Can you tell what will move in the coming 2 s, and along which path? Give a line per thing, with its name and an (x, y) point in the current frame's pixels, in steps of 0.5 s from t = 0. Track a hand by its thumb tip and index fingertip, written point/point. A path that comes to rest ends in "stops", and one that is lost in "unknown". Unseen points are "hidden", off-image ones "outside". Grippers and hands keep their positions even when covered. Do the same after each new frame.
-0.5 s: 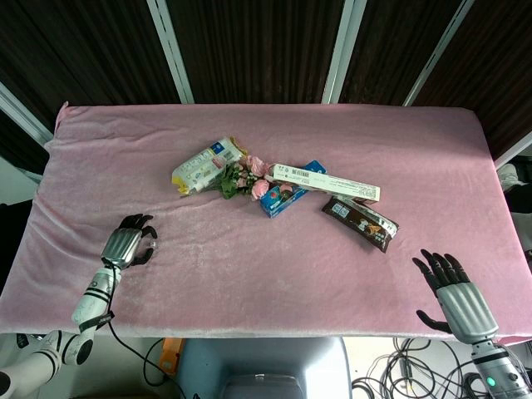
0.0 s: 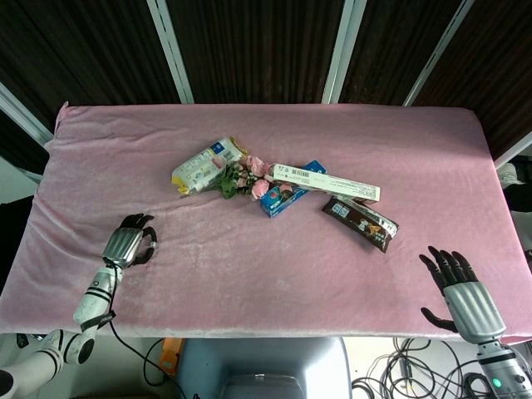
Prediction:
small white die: (153, 244) (155, 243) (170, 256) (170, 288) (168, 293)
left robot hand: (152, 249)/(154, 241) (155, 246)/(156, 239) (166, 254)/(169, 241) (145, 270)/(152, 230) (93, 305)/(97, 261)
right robot hand: (422, 309)/(420, 255) (424, 308)/(422, 254) (419, 309)/(417, 256) (418, 310)/(415, 257) (414, 311)/(409, 259)

